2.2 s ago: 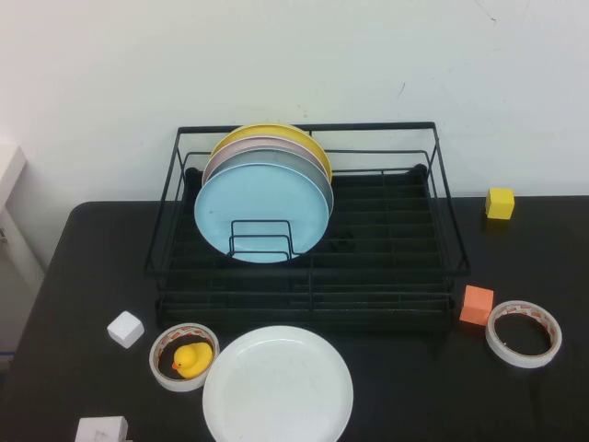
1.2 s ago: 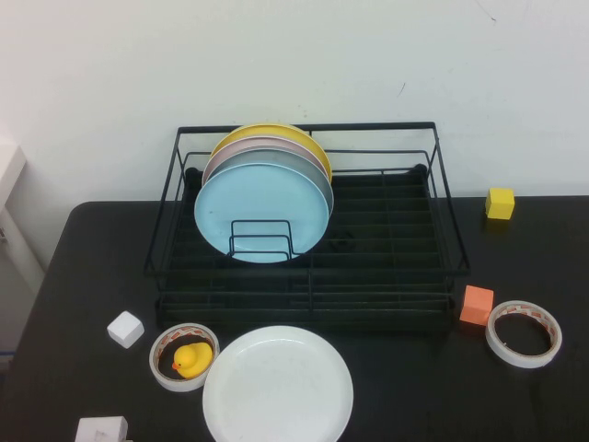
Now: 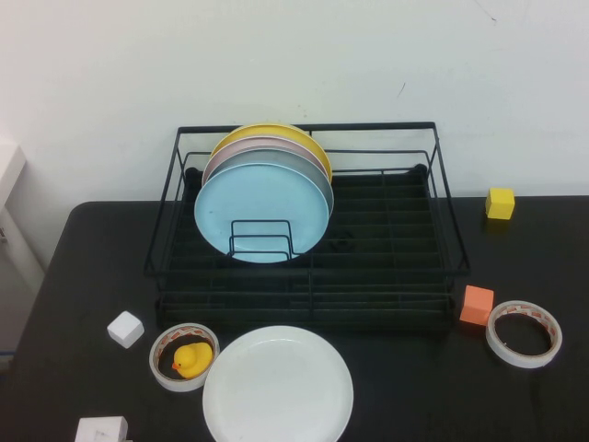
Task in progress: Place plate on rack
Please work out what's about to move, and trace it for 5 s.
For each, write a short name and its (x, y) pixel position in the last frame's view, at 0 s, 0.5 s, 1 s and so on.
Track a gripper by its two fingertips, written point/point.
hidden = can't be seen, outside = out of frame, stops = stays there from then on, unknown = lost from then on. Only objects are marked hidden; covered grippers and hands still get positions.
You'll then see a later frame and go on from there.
white plate: (278, 390) (278, 390) (278, 390) (278, 390) (278, 390) (279, 391) (282, 392) (282, 392) (278, 394) (278, 418) (270, 382)
robot's left gripper: outside outside outside outside outside outside outside outside outside outside (106, 417)/(106, 417)
robot's right gripper: outside outside outside (473, 390)/(473, 390) (365, 426)/(365, 426) (319, 414)/(340, 419) (336, 393)/(356, 400) (340, 412)/(360, 415) (336, 407)/(351, 412) (348, 427)/(349, 427) (340, 342)/(341, 342)

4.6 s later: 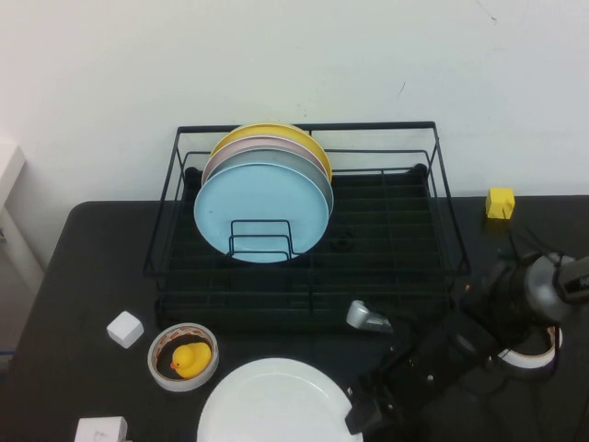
white plate: (281, 430) (268, 370) (251, 359) (230, 341) (211, 310) (206, 225) (224, 196) (248, 201) (261, 225) (261, 231) (263, 230)
robot's left gripper: outside (140, 403)/(142, 403) (154, 371)/(190, 371) (164, 355)/(174, 360) (142, 321)/(152, 331) (130, 203)/(139, 215) (178, 156)/(183, 166) (208, 176)/(211, 185) (233, 199)/(236, 208) (242, 189)/(252, 227) (237, 157)/(252, 190)
robot's right gripper: (350, 428)/(351, 428) (350, 328)/(351, 327) (355, 298)/(356, 298) (337, 286)/(338, 282) (320, 262)/(323, 206) (572, 347)/(572, 346) outside outside stops

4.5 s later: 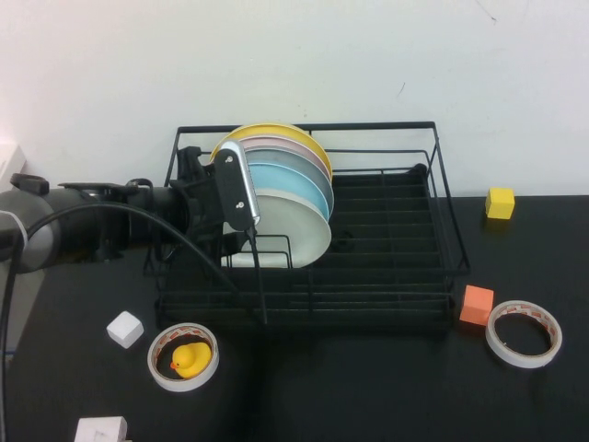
robot's left gripper: (242, 189)/(252, 227) (237, 157)/(252, 190) (190, 38)/(193, 41) (42, 38)/(43, 38) (85, 263)/(86, 263) (117, 285)/(117, 285) (99, 281)/(99, 281) outside outside outside outside

